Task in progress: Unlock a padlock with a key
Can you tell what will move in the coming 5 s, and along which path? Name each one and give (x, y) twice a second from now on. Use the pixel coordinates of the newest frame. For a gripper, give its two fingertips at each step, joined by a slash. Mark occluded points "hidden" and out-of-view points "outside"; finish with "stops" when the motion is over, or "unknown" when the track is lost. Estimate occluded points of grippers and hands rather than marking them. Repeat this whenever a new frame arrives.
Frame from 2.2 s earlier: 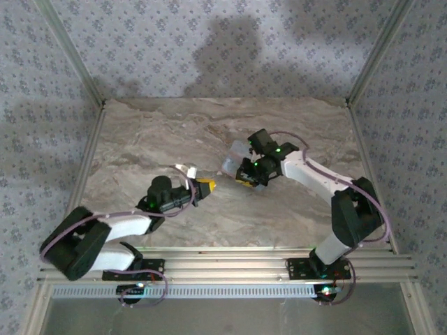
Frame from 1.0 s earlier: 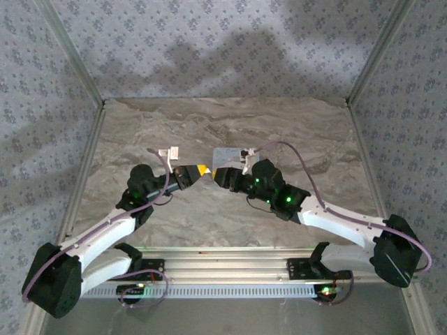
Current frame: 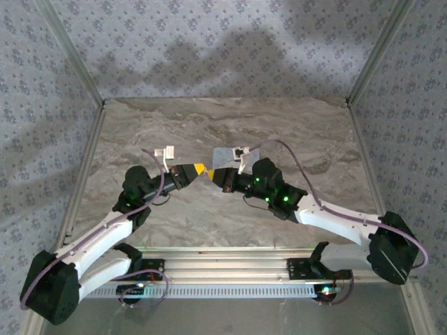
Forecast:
small silver key: (207, 172) (217, 192) (222, 205) (221, 207) (224, 203) (225, 203) (225, 204) (225, 204) (225, 204) (222, 200) (217, 190)
robot's left gripper: (203, 165)/(203, 165) (198, 181)/(201, 185) (213, 194)/(213, 198) (221, 198)/(221, 202) (218, 199)/(218, 204) (222, 201)/(222, 204) (222, 201)/(221, 206) (222, 202)/(221, 207) (223, 205)/(223, 205) (219, 198)/(219, 198) (214, 187)/(214, 187)
robot's right gripper: (210, 173)/(210, 173) (221, 180)/(221, 180) (226, 203)/(226, 203) (226, 203)/(226, 203) (229, 202)/(229, 202) (227, 202)/(227, 202) (227, 202)/(227, 202) (226, 203)/(226, 203) (226, 202)/(227, 200) (230, 184)/(238, 181) (220, 185)/(225, 184)

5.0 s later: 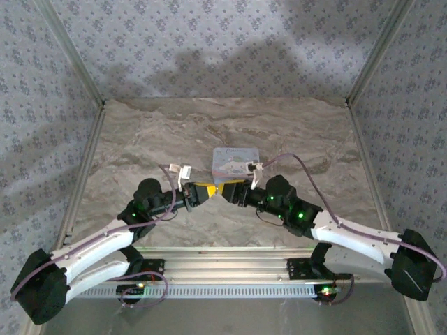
small silver key: (217, 190) (212, 185) (210, 182) (212, 177) (220, 174) (225, 190) (227, 193) (228, 192) (220, 192) (207, 196) (199, 197)
robot's left gripper: (214, 187)/(214, 187) (210, 183)/(210, 183) (207, 179)/(207, 179) (206, 184)/(206, 184) (197, 178)/(201, 185) (219, 185)/(220, 191) (225, 186)/(225, 192) (227, 190)/(227, 190) (218, 195)/(219, 195) (203, 199)/(203, 199) (196, 198)/(196, 198)
robot's right gripper: (220, 185)/(226, 184) (213, 180)/(218, 179) (211, 179)/(211, 179) (211, 182)/(211, 182) (225, 170)/(225, 170) (228, 188)/(228, 188) (227, 188)/(227, 188) (228, 187)/(228, 187) (229, 181)/(239, 177) (238, 190)/(252, 189) (228, 181)/(241, 181)

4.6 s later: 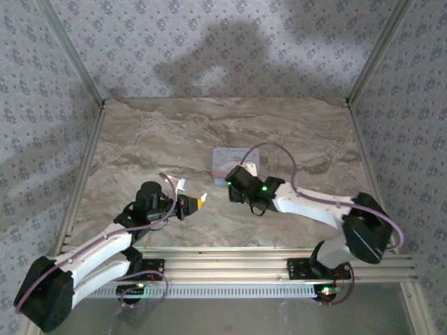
light blue metal lock box: (235, 166) (236, 163) (236, 159) (236, 155) (233, 150) (229, 156) (231, 158) (230, 157) (233, 161) stops
small silver key: (204, 198) (198, 197) (193, 196) (195, 195) (194, 195) (202, 194) (213, 195) (221, 184) (221, 177) stops
robot's left gripper: (202, 201)/(202, 201) (194, 197)/(195, 197) (192, 198)/(192, 198) (193, 195)/(193, 195) (192, 195)/(192, 195) (199, 197)/(199, 197) (210, 197)/(211, 197) (219, 186)/(219, 187) (218, 180)/(218, 180) stops
robot's right gripper: (235, 190)/(249, 189) (229, 179)/(242, 179) (228, 175)/(237, 175) (232, 170)/(240, 171) (231, 165)/(235, 165) (228, 171)/(231, 171) stops

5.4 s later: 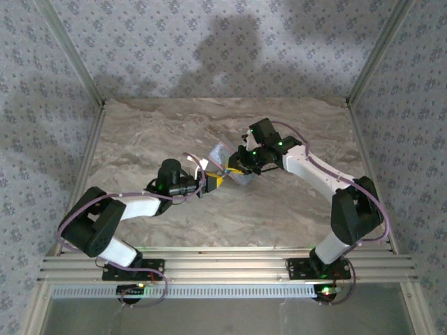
light blue metal lock box: (233, 161) (233, 161) (234, 161) (233, 159) (234, 160) (233, 161) (232, 162) (233, 158) (237, 151) stops
small silver key: (224, 175) (224, 175) (226, 174) (225, 174) (226, 175) (225, 175) (224, 175) (222, 173) (219, 170) (216, 171) (214, 172)
robot's left gripper: (222, 179)/(222, 179) (222, 178)/(222, 178) (223, 177)/(223, 177) (223, 177)/(223, 177) (224, 178)/(224, 178) (224, 176)/(224, 176) (224, 177)/(224, 177) (218, 172)/(218, 172) (217, 172)/(218, 173) (212, 173)/(213, 173) (211, 173)/(211, 173)
robot's right gripper: (228, 168)/(230, 169) (228, 168)/(230, 169) (229, 167)/(231, 168) (228, 166)/(230, 167) (229, 168)/(231, 169) (228, 166)/(230, 167) (226, 167)/(227, 168) (227, 173)/(227, 173) (230, 177)/(230, 177) (239, 147)/(249, 150) (228, 138)/(244, 135)

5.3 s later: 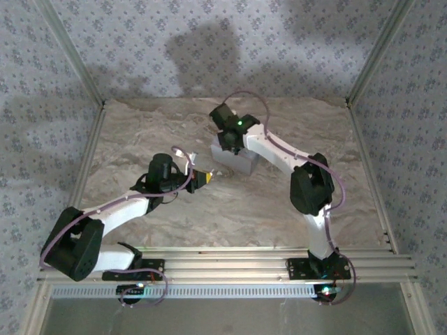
light blue metal lock box: (235, 154) (230, 162) stops
small silver key: (212, 172) (205, 179) (205, 184) (206, 184) (205, 183) (206, 184) (207, 182) stops
robot's left gripper: (210, 175)/(210, 175) (202, 185)/(202, 185) (203, 186)/(203, 186) (204, 187)/(205, 187) (202, 183)/(202, 183) (197, 178)/(199, 180) (204, 178)/(205, 179) stops
robot's right gripper: (228, 143)/(238, 140) (220, 179)/(228, 175) (219, 170)/(230, 170) (203, 176)/(208, 176) (203, 178)/(203, 178) (207, 178)/(207, 178) (206, 176)/(206, 176) (206, 173)/(206, 173) (206, 174)/(206, 174) stops

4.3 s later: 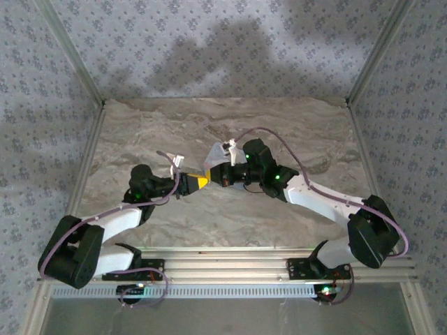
light blue metal lock box: (229, 165) (229, 165) (229, 165) (229, 165) (229, 164) (230, 161) (230, 157) (231, 153) (231, 151) (230, 155) (233, 159)
small silver key: (208, 180) (207, 179) (204, 180) (191, 188) (191, 190) (191, 191) (191, 192) (192, 194) stops
robot's left gripper: (207, 180)/(207, 180) (206, 180)/(206, 180) (201, 183)/(201, 183) (188, 190)/(188, 190) (188, 193)/(188, 193) (189, 193)/(189, 193) (189, 193)/(189, 193) stops
robot's right gripper: (206, 174)/(206, 174) (204, 175)/(209, 174) (212, 174)/(221, 173) (215, 188)/(229, 188) (222, 181)/(234, 182) (224, 181)/(236, 182) (220, 178)/(232, 180) (224, 176)/(226, 176) (230, 173)/(230, 173) (201, 134)/(215, 133) (208, 141)/(220, 136)

